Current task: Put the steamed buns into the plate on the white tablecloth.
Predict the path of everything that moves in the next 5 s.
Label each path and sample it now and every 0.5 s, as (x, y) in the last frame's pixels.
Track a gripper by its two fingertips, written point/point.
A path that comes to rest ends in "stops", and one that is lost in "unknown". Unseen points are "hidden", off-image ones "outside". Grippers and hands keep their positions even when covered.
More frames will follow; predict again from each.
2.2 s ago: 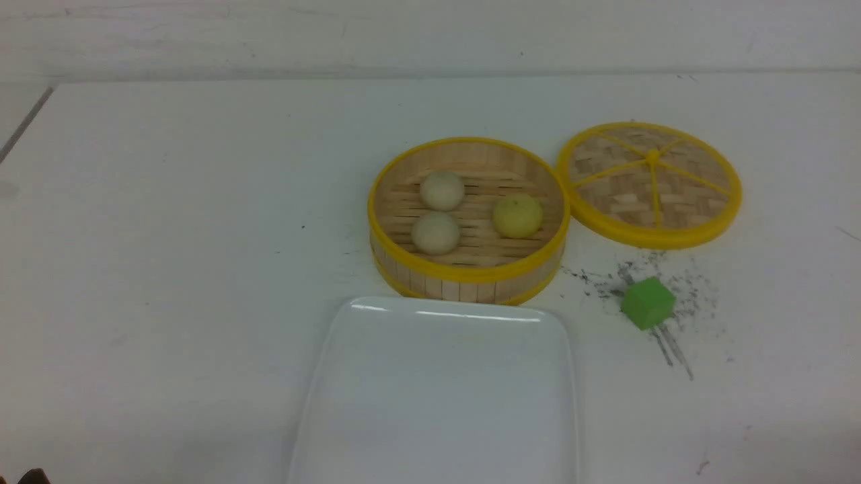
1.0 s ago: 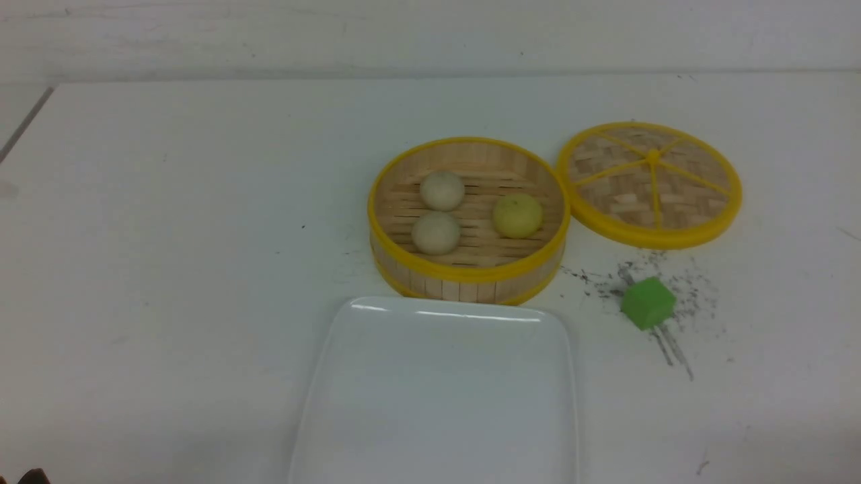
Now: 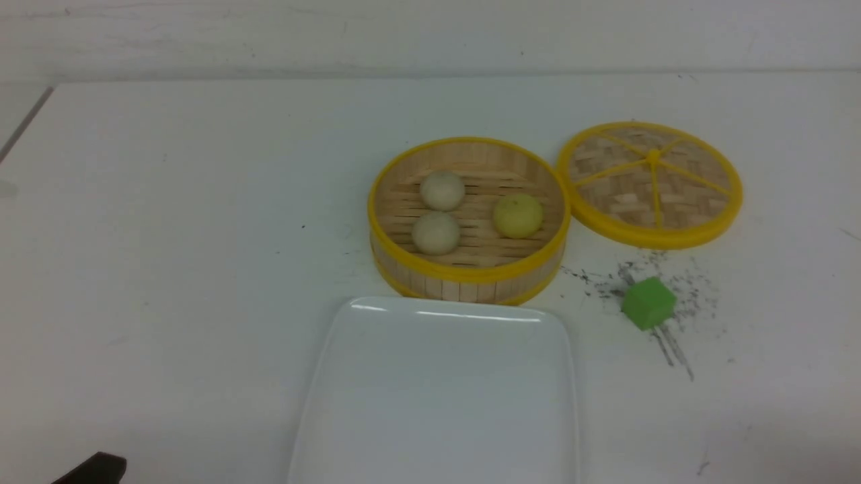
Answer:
yellow steamed bun: (518, 215) (518, 215) (518, 215) (518, 215) (518, 215) (518, 215) (547, 195) (507, 346) (488, 395) stops
robot's left gripper: outside/(109, 467) (69, 405)/(72, 401) (160, 475)/(163, 474) (154, 456)/(168, 450) (149, 457)/(167, 450) (148, 450)/(169, 442) (147, 450)/(170, 442) (147, 439)/(171, 429) (147, 421)/(172, 411) (143, 303)/(180, 289) (349, 235)/(383, 231)
robot's right gripper: outside outside (739, 341)/(740, 341) (552, 251)/(556, 251) (508, 203)/(544, 191) (498, 223)/(526, 213) (552, 181)/(555, 180) (503, 373)/(509, 369) (462, 400)/(504, 372) (646, 316)/(653, 310) outside

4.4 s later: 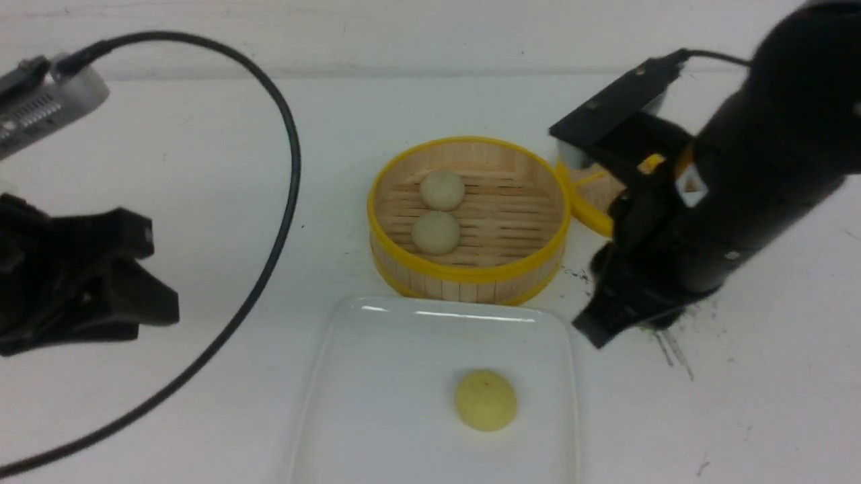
white steamed bun: (436, 233) (436, 233) (436, 233) (437, 226) (440, 145) (405, 237) (399, 388) (408, 404) stops
white steamed bun: (441, 190) (441, 190) (441, 190) hidden hidden (441, 190) (441, 190) (441, 190) (443, 179) (453, 128) (470, 76)
robot's left gripper: (136, 324)/(172, 310) (308, 253)/(341, 246) (422, 202)/(464, 211) (423, 242)/(454, 251) (439, 153)/(442, 153) (382, 272)/(385, 273) (370, 372)/(403, 377) (394, 202)/(450, 208) (425, 184)/(471, 188) (447, 176)/(449, 176) (454, 119)/(457, 119)
robot's right gripper: (584, 320)/(605, 300) (851, 424)/(851, 424) outside outside (858, 433)/(859, 433) (858, 436)/(858, 436) (857, 436)/(857, 436) (855, 438)/(856, 438) stops

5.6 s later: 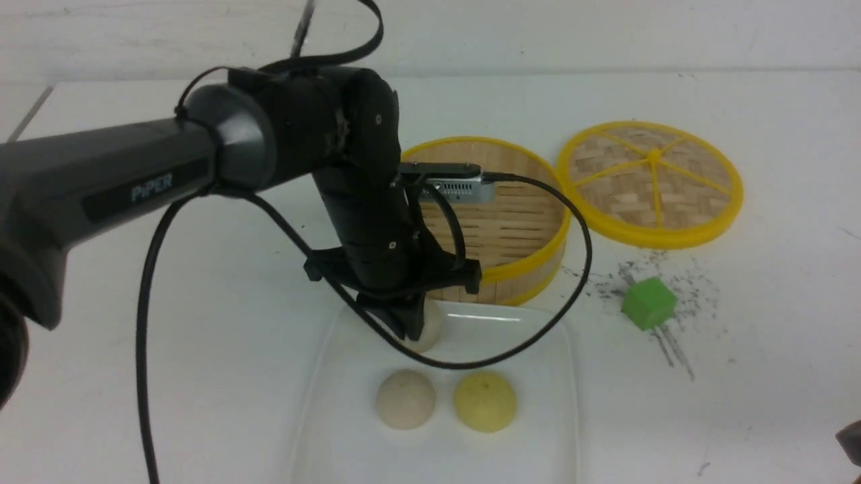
white steamed bun: (417, 324) (424, 343) (420, 350) stops
robot's left gripper: (411, 329)/(415, 329) (397, 334)/(432, 338) (390, 274)/(432, 277) (401, 269)/(401, 270) (400, 270)/(400, 270) (399, 270)/(400, 270) (387, 266)/(389, 266) (349, 227)/(352, 228) (141, 173)/(145, 173) (87, 412)/(91, 412) (193, 376)/(196, 377)
robot's right gripper: (849, 446)/(854, 444) outside outside outside outside outside outside outside outside stops

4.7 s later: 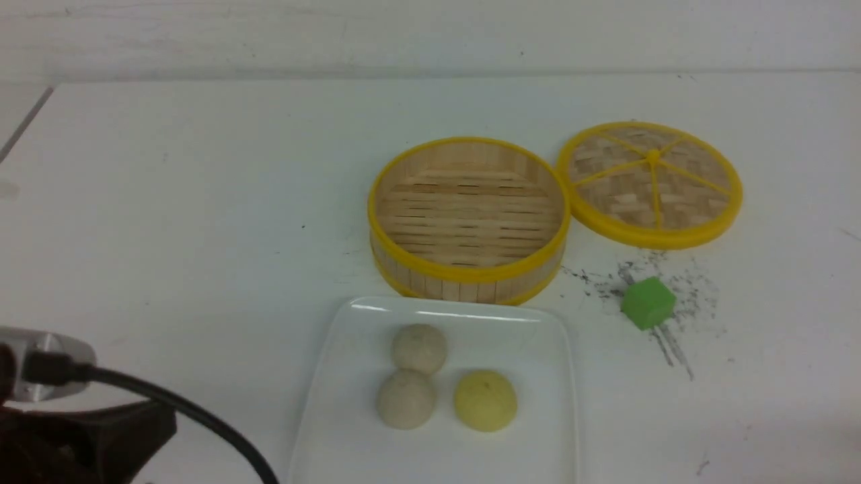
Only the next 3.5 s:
robot's left gripper: (157, 418)/(159, 419) (193, 375)/(197, 376) (187, 374)/(192, 375) (17, 446)/(24, 445) outside stops

